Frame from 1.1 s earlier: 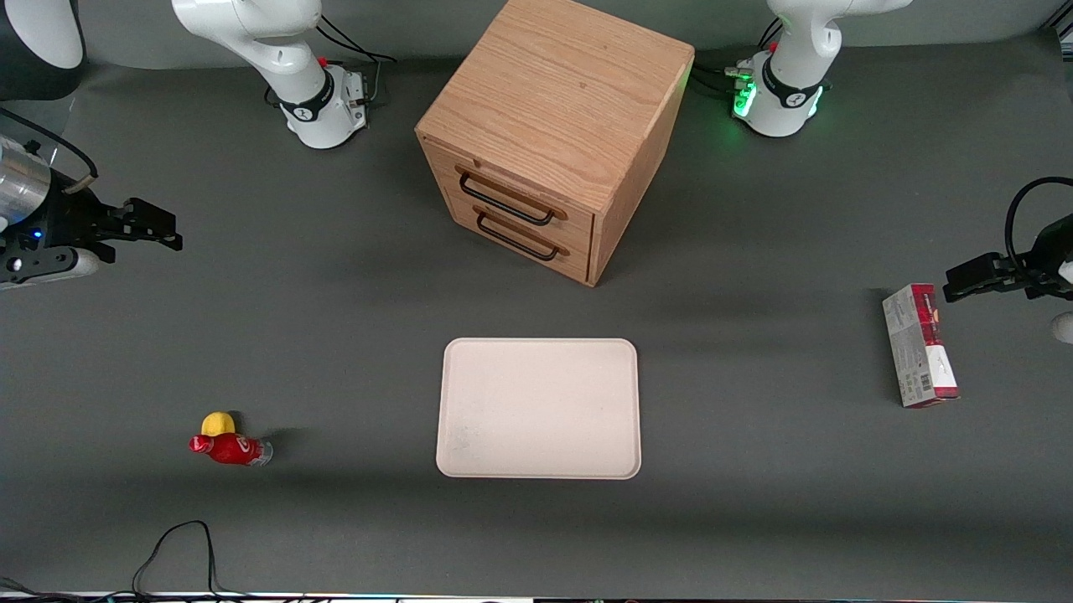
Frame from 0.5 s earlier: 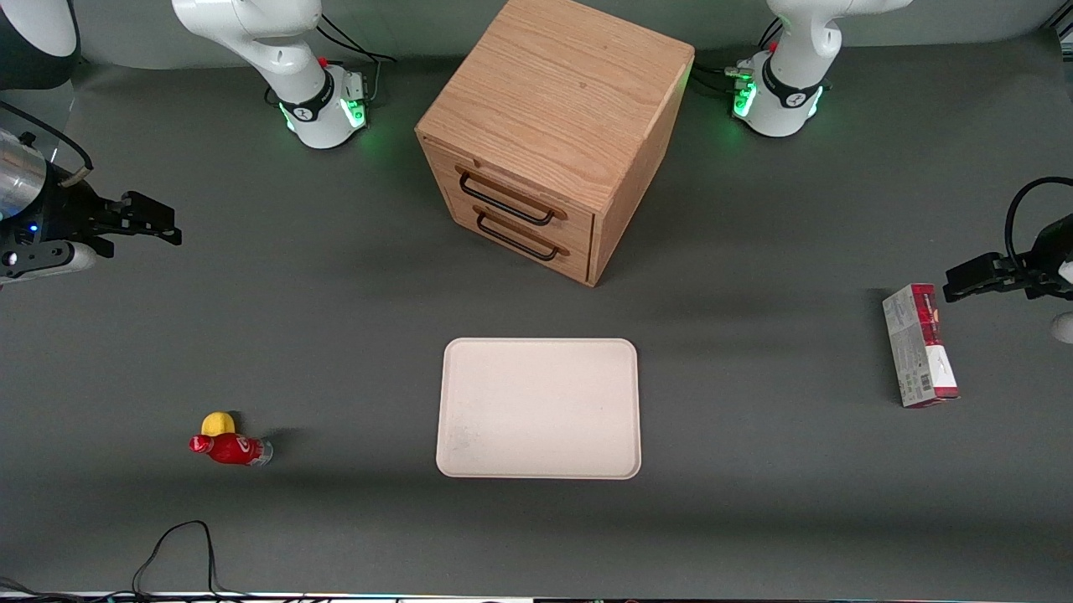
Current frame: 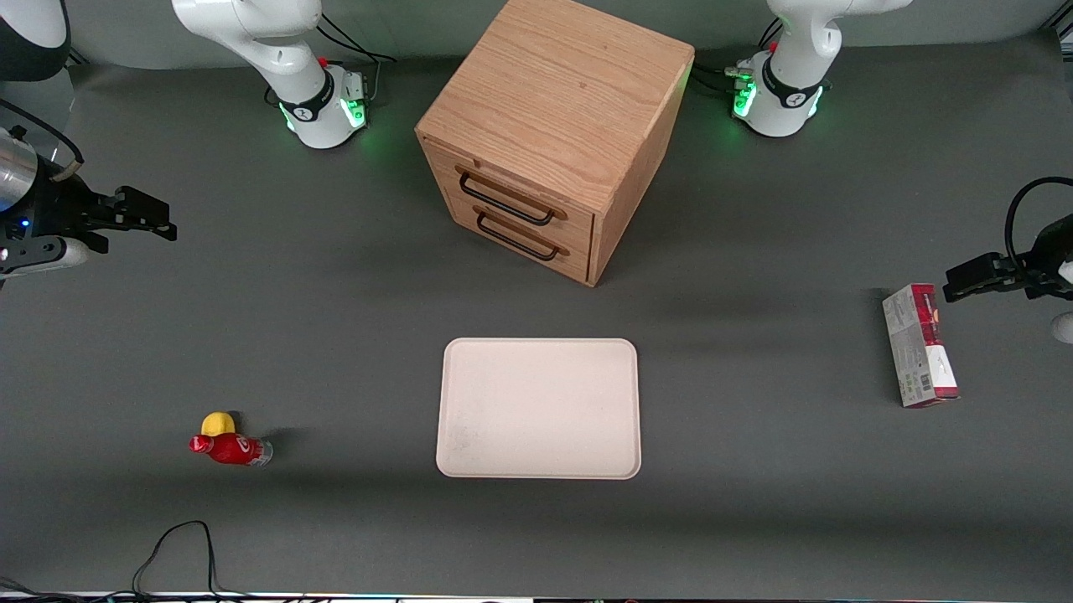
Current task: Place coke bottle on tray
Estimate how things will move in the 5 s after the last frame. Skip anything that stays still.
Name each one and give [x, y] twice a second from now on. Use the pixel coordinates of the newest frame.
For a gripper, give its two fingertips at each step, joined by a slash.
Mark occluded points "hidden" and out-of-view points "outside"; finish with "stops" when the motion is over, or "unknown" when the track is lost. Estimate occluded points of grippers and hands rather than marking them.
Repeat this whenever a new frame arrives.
red coke bottle: [235, 449] [235, 449] [235, 449] [235, 449] [235, 449] [235, 449] [235, 449] [235, 449] [235, 433] [191, 348] [197, 294]
gripper: [111, 247]/[174, 236] [71, 290]/[134, 285] [63, 399]/[123, 396] [100, 420]/[157, 417] [152, 436]/[204, 431] [168, 445]/[220, 440] [179, 448]/[228, 443] [201, 448]/[218, 446] [199, 436]/[216, 435] [148, 340]/[167, 337] [155, 279]/[174, 276]

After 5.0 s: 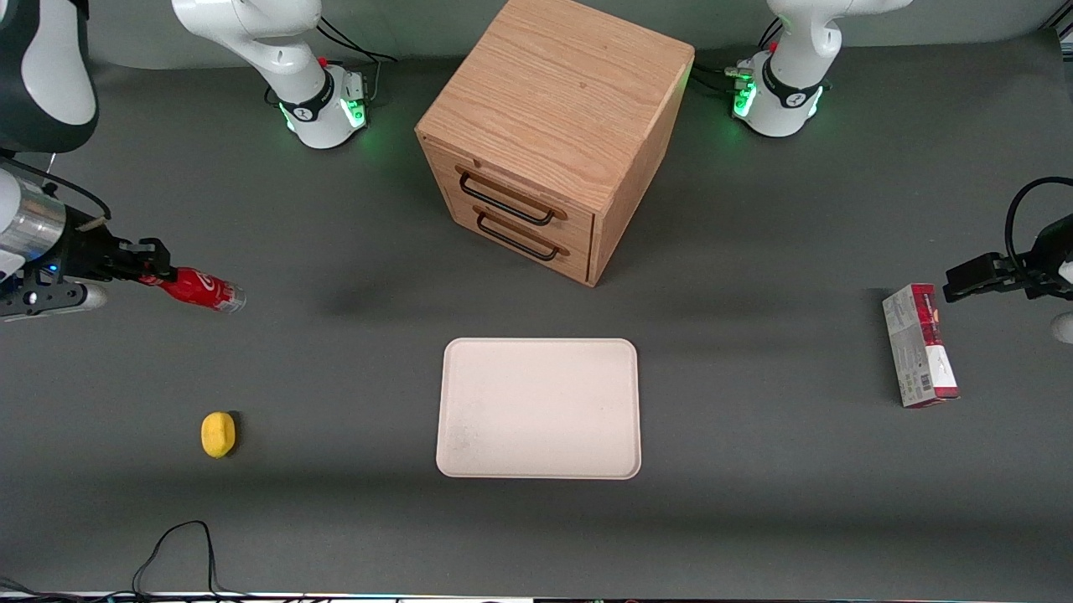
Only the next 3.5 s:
red coke bottle: [198, 290] [321, 338] [424, 393] [455, 421] [456, 434] stops
gripper: [158, 281]/[176, 278] [291, 332]/[310, 333] [412, 391]/[428, 396] [431, 414]/[447, 418] [435, 424]/[451, 428] [415, 421]/[460, 433] [325, 382]/[381, 386] [190, 275]/[251, 269]

